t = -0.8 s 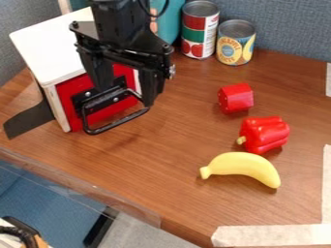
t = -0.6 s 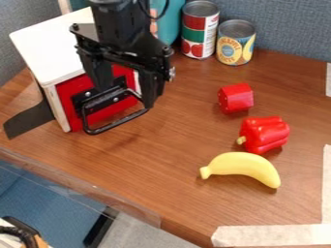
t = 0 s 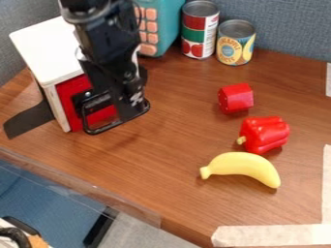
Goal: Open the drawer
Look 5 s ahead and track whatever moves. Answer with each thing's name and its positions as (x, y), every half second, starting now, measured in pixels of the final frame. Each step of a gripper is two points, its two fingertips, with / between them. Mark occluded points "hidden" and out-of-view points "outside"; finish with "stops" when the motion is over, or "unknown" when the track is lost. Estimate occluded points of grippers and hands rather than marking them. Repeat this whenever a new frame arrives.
red-fronted drawer with black handle: (87, 79) (87, 79) (87, 79) (87, 79) (87, 79) (87, 79) (89, 82) (95, 92) (101, 101) (108, 112) (114, 119)
black robot gripper: (105, 98)/(126, 120) (111, 102)/(124, 126) (112, 104)/(124, 128) (111, 112)/(122, 136) (111, 119)/(120, 138) (113, 125)/(118, 137) (116, 133)/(120, 141) (123, 145)/(127, 152) (129, 156)/(133, 164) (137, 170)/(142, 178) (145, 177)/(149, 185)

